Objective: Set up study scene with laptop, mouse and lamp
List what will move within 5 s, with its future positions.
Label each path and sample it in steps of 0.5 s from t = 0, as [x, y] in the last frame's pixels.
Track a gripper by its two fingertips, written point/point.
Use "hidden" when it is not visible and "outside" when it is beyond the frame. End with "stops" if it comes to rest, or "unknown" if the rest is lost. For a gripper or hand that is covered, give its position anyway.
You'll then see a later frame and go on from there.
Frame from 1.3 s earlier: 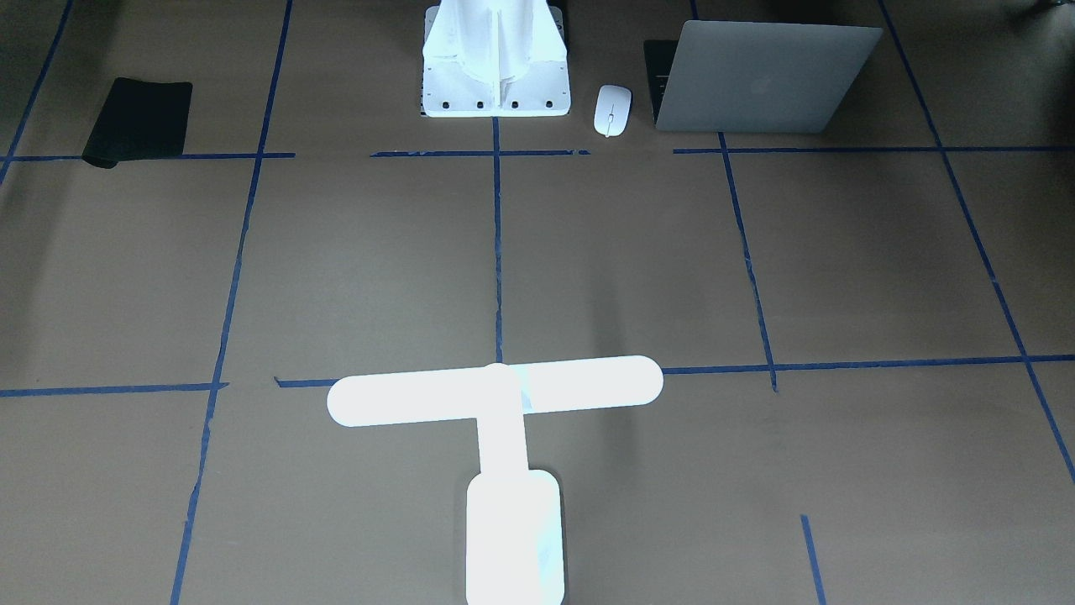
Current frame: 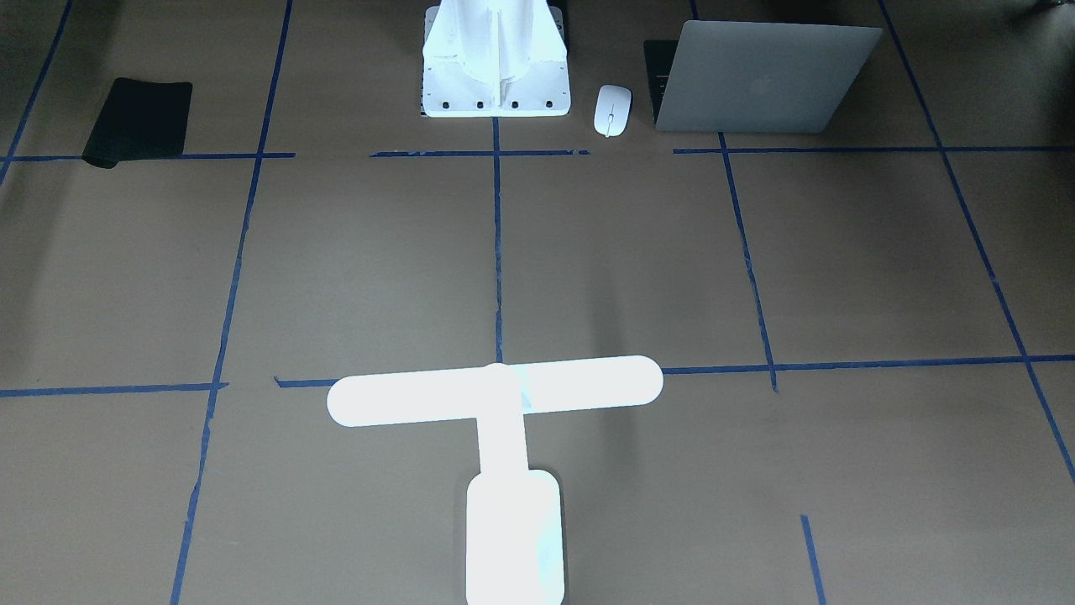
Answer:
robot's left gripper: outside outside outside outside outside/[1055, 143] [962, 68]/[910, 91] [875, 21]/[838, 59] [821, 11]/[805, 57] [806, 3]/[801, 50] [799, 2]/[798, 48] [789, 1]/[787, 47]

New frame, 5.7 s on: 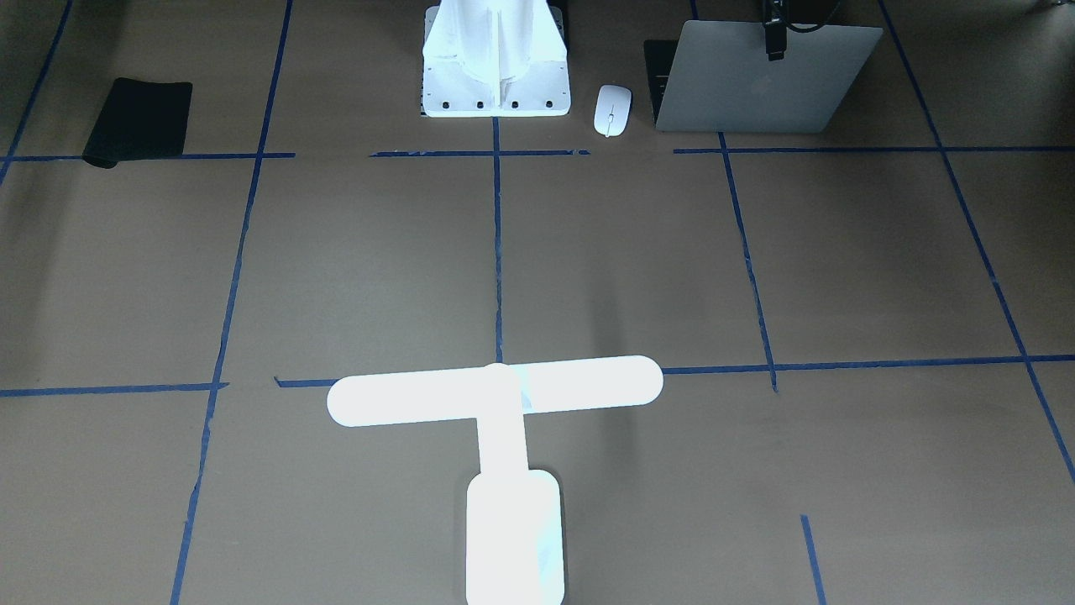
silver laptop: [759, 77] [771, 85] [782, 92] [775, 146] [768, 200] [727, 249] [600, 286] [543, 302] [532, 303] [522, 304] [521, 304]
robot's left gripper: [777, 16]/[777, 61] [784, 47]/[785, 55] [814, 59]/[815, 62] [852, 93]/[853, 95] [826, 179]/[827, 182] [731, 233]/[731, 236] [608, 276]/[608, 279] [537, 294]/[538, 297] [526, 294]/[529, 309] [529, 239]/[525, 295] [611, 162]/[588, 207]

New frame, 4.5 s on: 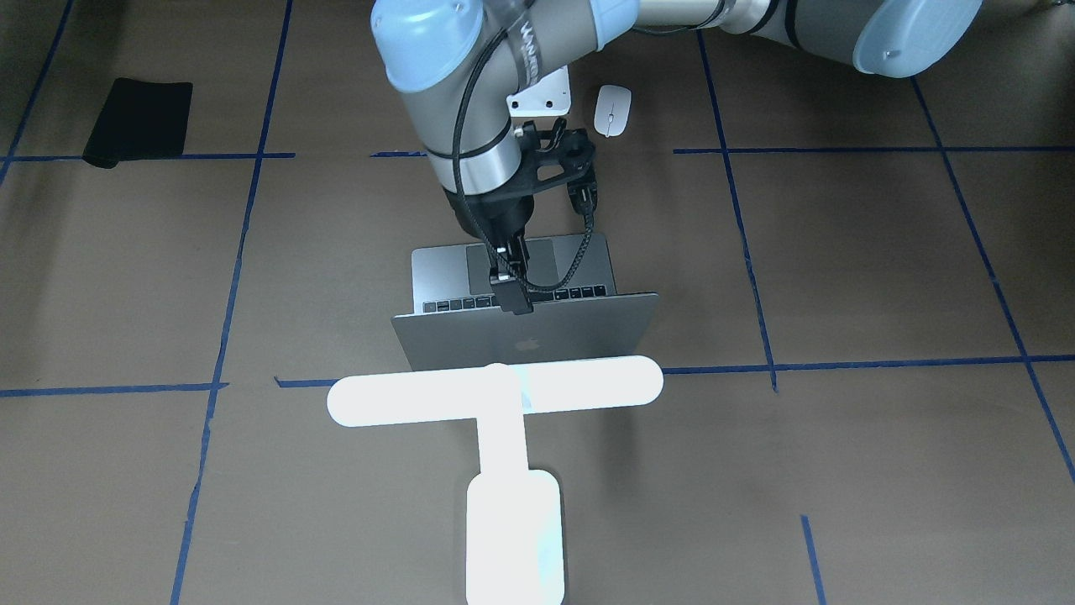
robot's left gripper: [532, 232]/[527, 291] [619, 154]/[593, 197] [630, 124]/[582, 152] [617, 118]/[562, 134] [623, 113]/[566, 121] [620, 107]/[563, 111] [619, 99]/[562, 102] [619, 98]/[561, 100] [619, 98]/[562, 101] [621, 99]/[564, 103] [630, 103]/[573, 107]
robot's right gripper: outside outside outside [39, 199]/outside [83, 171]/[31, 166] [117, 146]/[66, 140] [138, 138]/[88, 132] [131, 135]/[81, 129] [122, 134]/[95, 130] [107, 131]/[106, 131] [132, 125]/[132, 125]

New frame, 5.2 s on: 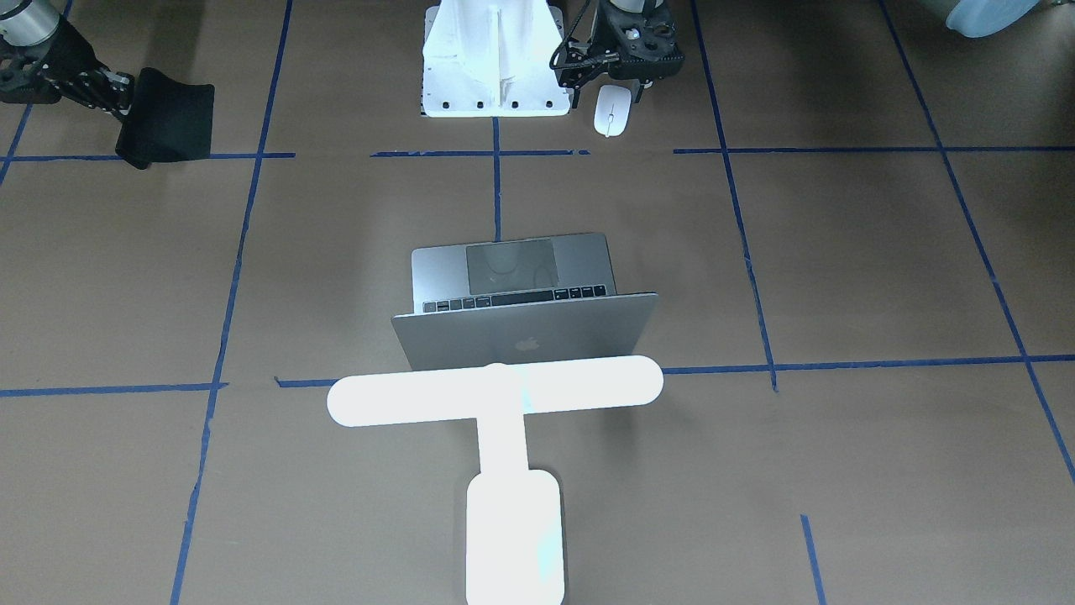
black mouse pad: [166, 121] [195, 163] [223, 205] [269, 236] [325, 261] [335, 275] [342, 289] [345, 300] [336, 305] stops
robot's left gripper: [637, 105]/[581, 111] [652, 110]/[596, 115] [660, 110]/[605, 116] [664, 110]/[609, 116] [664, 109]/[609, 115] [664, 108]/[608, 114] [664, 108]/[609, 114] [667, 110]/[612, 116] [666, 106]/[612, 108] [647, 109]/[597, 106] [639, 109]/[590, 104]
robot's right gripper: [146, 125]/[145, 125] [164, 158]/[163, 158] [197, 202]/[196, 202] [254, 238]/[254, 238] [314, 271]/[314, 271] [315, 288]/[314, 288] [312, 299]/[311, 299] [318, 311]/[302, 312] [299, 316]/[238, 315] [237, 327]/[168, 323] [153, 328]/[73, 331]

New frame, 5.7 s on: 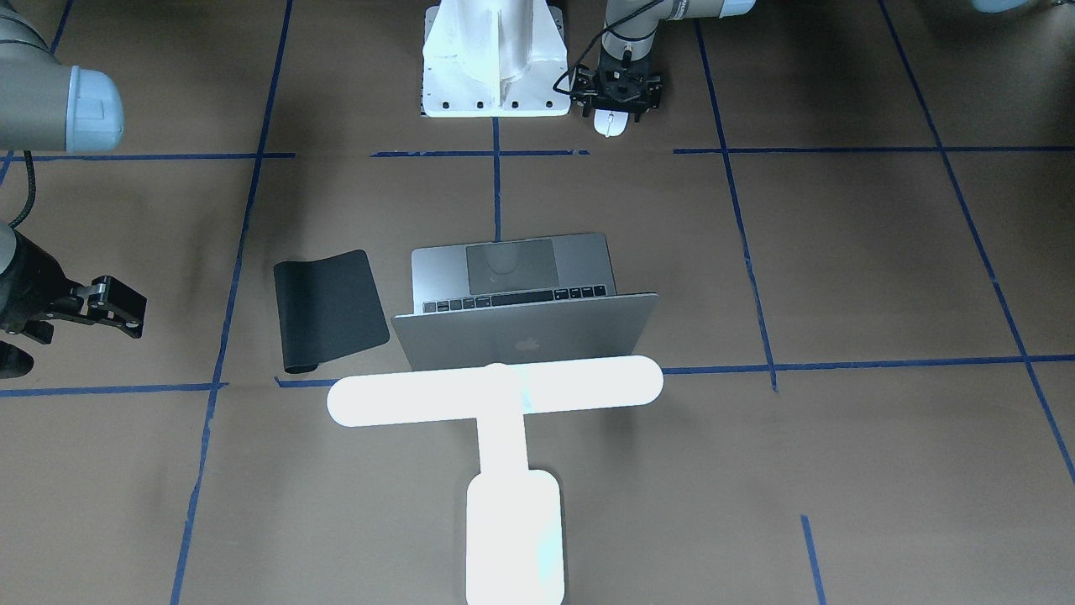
white computer mouse: [613, 109] [616, 108] [618, 107] [594, 121] [509, 169] [425, 217] [358, 258] [344, 278] [344, 292] [343, 306] [343, 313]
robot's left gripper: [635, 122]/[588, 117] [627, 125]/[594, 121] [634, 116]/[601, 113] [618, 137]/[582, 133] [530, 201]/[494, 196] [455, 237]/[416, 232] [374, 269]/[333, 265] [359, 293]/[318, 288] [360, 305]/[319, 302] [368, 301]/[306, 298] [364, 295]/[300, 292]
robot's right gripper: [139, 328]/[57, 333] [139, 328]/[57, 333] [130, 323]/[47, 328] [51, 289]/outside outside outside stops

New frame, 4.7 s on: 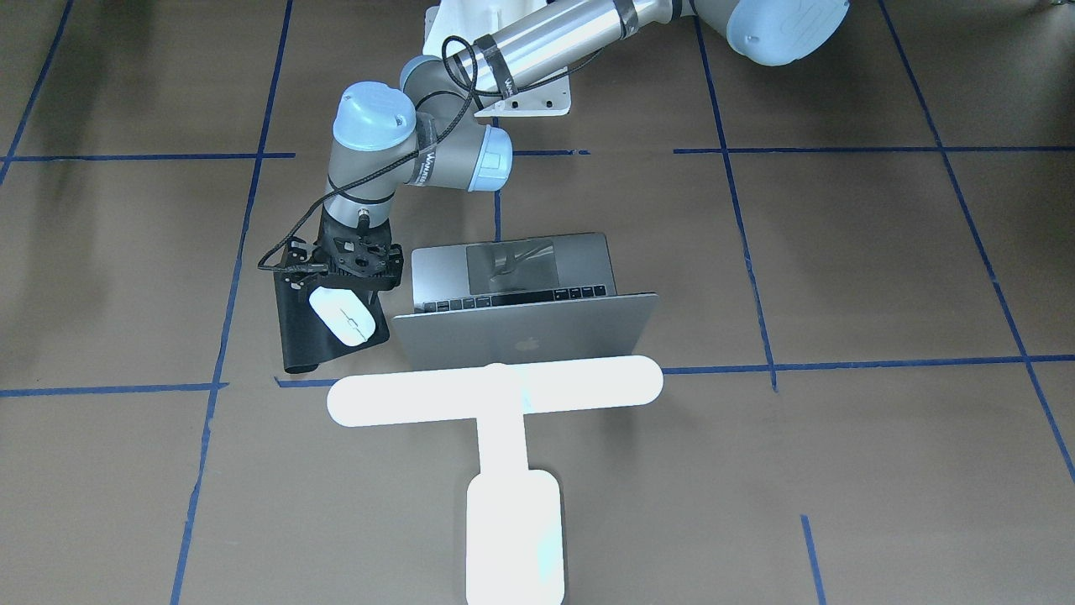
robot's left gripper: [368, 301]/[305, 298] [373, 283]/[309, 280] [453, 229]/[391, 224] [591, 183]/[529, 172] [753, 198]/[689, 186] [954, 227]/[881, 215] outside/[1068, 219] outside stops

